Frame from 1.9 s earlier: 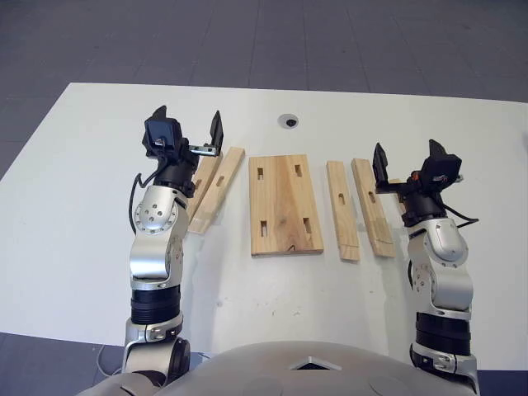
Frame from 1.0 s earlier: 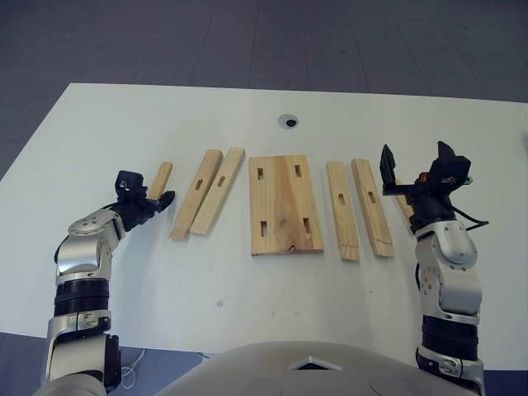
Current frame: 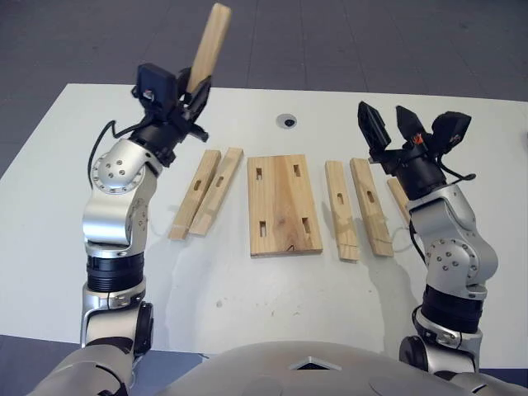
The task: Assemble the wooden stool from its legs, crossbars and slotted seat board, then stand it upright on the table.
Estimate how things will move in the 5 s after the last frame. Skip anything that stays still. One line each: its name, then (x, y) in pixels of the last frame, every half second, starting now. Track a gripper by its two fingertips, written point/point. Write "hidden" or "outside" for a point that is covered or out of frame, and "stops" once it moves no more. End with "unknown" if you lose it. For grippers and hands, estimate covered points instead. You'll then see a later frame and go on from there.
short wooden crossbar: (205, 56) (290, 103) (326, 121) (337, 113) (367, 137) (376, 166) (365, 179) (368, 175) (369, 175) (379, 183) (386, 187)
slotted wooden leg: (342, 210) (342, 210) (342, 210) (342, 210) (342, 210) (342, 210) (342, 210) (347, 208) (351, 208) (364, 214) (372, 216)
slotted wooden leg: (372, 207) (372, 207) (372, 207) (372, 207) (372, 207) (372, 207) (370, 207) (370, 207) (370, 207) (380, 210) (388, 204)
left gripper: (188, 68)/(210, 78) (269, 111)/(286, 124) (303, 128)/(318, 144) (300, 130)/(315, 147) (228, 112)/(254, 117) (177, 111)/(216, 104) (179, 124)/(221, 117) (193, 129)/(233, 124) (198, 134)/(238, 131) (197, 137)/(238, 134) (196, 139)/(237, 137)
right gripper: (361, 102)/(398, 106) (342, 76)/(364, 97) (339, 74)/(351, 94) (353, 74)/(363, 89) (381, 105)/(388, 116) (385, 141)/(392, 147) (373, 155)/(381, 160) (376, 151)/(384, 156) (375, 152)/(383, 156) (382, 162)/(392, 165) (390, 150)/(404, 153)

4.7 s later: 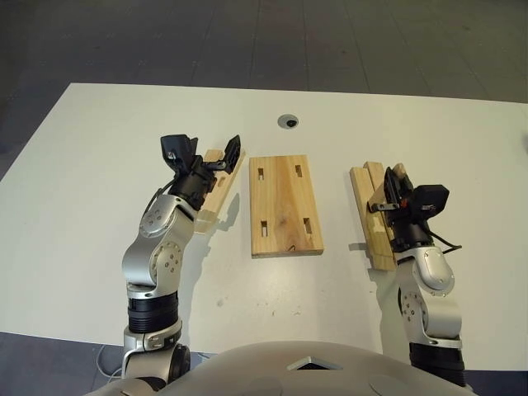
slotted wooden leg: (387, 211) (389, 200) (390, 189) (392, 177) (398, 185) stops
left gripper: (197, 138)/(238, 135) (196, 140)/(237, 138) (194, 143)/(235, 141) (193, 145)/(233, 144) (186, 142)/(227, 138) (195, 142)/(217, 139) (194, 138)/(213, 135) (185, 141)/(220, 136) (184, 144)/(225, 138) (188, 147)/(229, 142) (191, 149)/(233, 145)
right gripper: (389, 167)/(398, 170) (390, 139)/(408, 142) (392, 110)/(417, 114) (394, 81)/(426, 86) (405, 90)/(417, 90) (395, 106)/(403, 107) (404, 88)/(412, 89) (401, 92)/(409, 94) (394, 118)/(401, 119) (397, 117)/(404, 118) (399, 116)/(406, 117)

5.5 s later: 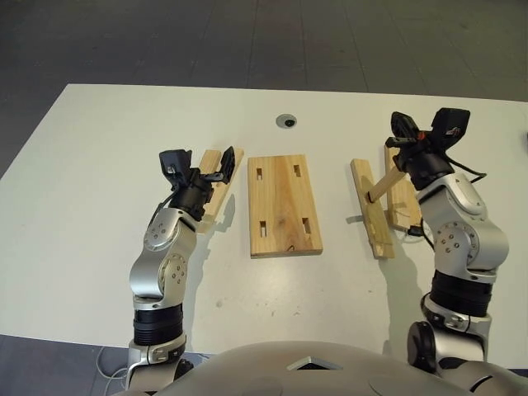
right gripper: (394, 112)/(400, 114) (406, 94)/(413, 96) (401, 104)/(408, 105) (406, 94)/(413, 95) (390, 108)/(397, 109) (415, 59)/(422, 61) (400, 106)/(407, 107) (410, 96)/(424, 94) (384, 160)/(416, 153) (352, 219)/(391, 208) (356, 226)/(386, 217)

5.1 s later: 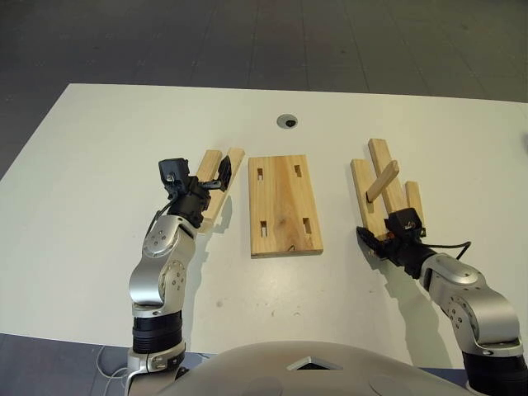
short wooden crossbar: (383, 181) (378, 139) (376, 87) (334, 120) (326, 133) (301, 130) (238, 113) (231, 149) (241, 178) (245, 182) (247, 179)
slotted wooden leg: (371, 208) (349, 161) (327, 103) (293, 135) (289, 146) (261, 138) (193, 115) (193, 153) (201, 175) (204, 176) (204, 170)
slotted wooden seat board: (283, 205) (283, 205) (283, 205) (283, 205) (283, 205) (283, 205) (283, 205) (271, 210) stops
left gripper: (188, 160)/(229, 155) (202, 131)/(242, 115) (219, 96)/(259, 64) (236, 102)/(275, 74) (246, 105)/(272, 84) (228, 100)/(244, 86) (162, 82)/(177, 67) (159, 119)/(176, 107) (169, 138)/(188, 128) (172, 137)/(193, 128) (174, 132)/(197, 123)
right gripper: (357, 227)/(385, 219) (346, 192)/(372, 183) (329, 151)/(356, 139) (304, 178)/(328, 163) (302, 187)/(324, 170) (308, 194)/(332, 175) (324, 210)/(354, 184) (291, 243)/(316, 207) (295, 235)/(323, 202) stops

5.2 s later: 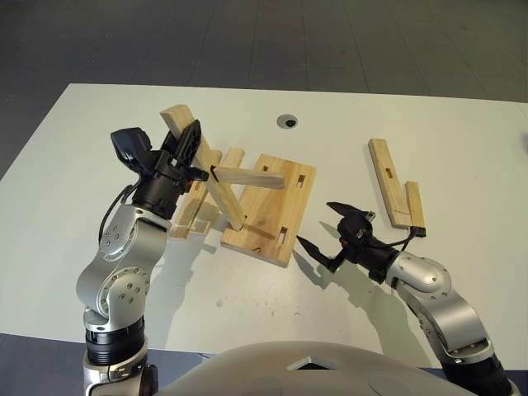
short wooden crossbar: (248, 177) (249, 170) (246, 181) (240, 199) (237, 200) (253, 188) (270, 181) (263, 173) (257, 172) stops
slotted wooden leg: (205, 168) (206, 161) (202, 168) (193, 182) (190, 185) (210, 169) (230, 159) (222, 155) (215, 149) stops
slotted wooden seat board: (270, 210) (269, 207) (261, 207) (250, 207) (252, 207) (264, 197) (278, 191) (274, 185) stops
left gripper: (175, 130)/(198, 120) (177, 120)/(201, 112) (173, 132)/(198, 124) (163, 156)/(190, 148) (159, 162)/(184, 155) (186, 145)/(210, 139) (210, 134)/(233, 130) (200, 132)/(224, 127) (165, 57)/(205, 57) (153, 10)/(203, 4) (174, 25)/(227, 26)
right gripper: (296, 236)/(327, 203) (294, 237)/(324, 204) (295, 236)/(324, 203) (296, 234)/(326, 201) (297, 232)/(328, 199) (299, 222)/(330, 189) (299, 219)/(329, 186) (298, 220)/(328, 186) (296, 224)/(327, 191) stops

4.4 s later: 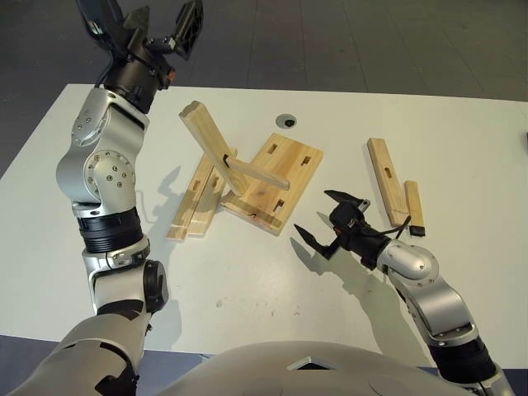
short wooden crossbar: (257, 172) (257, 172) (261, 172) (277, 169) stops
slotted wooden leg: (215, 149) (215, 149) (218, 150) (229, 155) stops
slotted wooden leg: (194, 195) (194, 195) (194, 195) (195, 195) (194, 195) (194, 194) (193, 193) (196, 191) (165, 78) (309, 0) (333, 7)
slotted wooden leg: (213, 191) (213, 191) (213, 191) (214, 191) (213, 191) (215, 193) (217, 195) (221, 196) stops
left gripper: (148, 7)/(198, 0) (170, 22)/(222, 22) (190, 38)/(243, 39) (182, 75)/(230, 65) (153, 172)/(193, 174) (165, 191)/(203, 195) (167, 198)/(199, 205) (175, 201)/(197, 208) (144, 86)/(174, 95) (261, 4)/(295, 38) (280, 19)/(309, 57)
right gripper: (294, 224)/(324, 191) (294, 224)/(324, 191) (294, 225)/(324, 192) (296, 225)/(326, 193) (305, 225)/(337, 195) (303, 225)/(335, 195) (302, 224)/(333, 193) (302, 221)/(334, 189) (352, 122)/(382, 115) (367, 0)/(408, 0) (379, 0)/(405, 0)

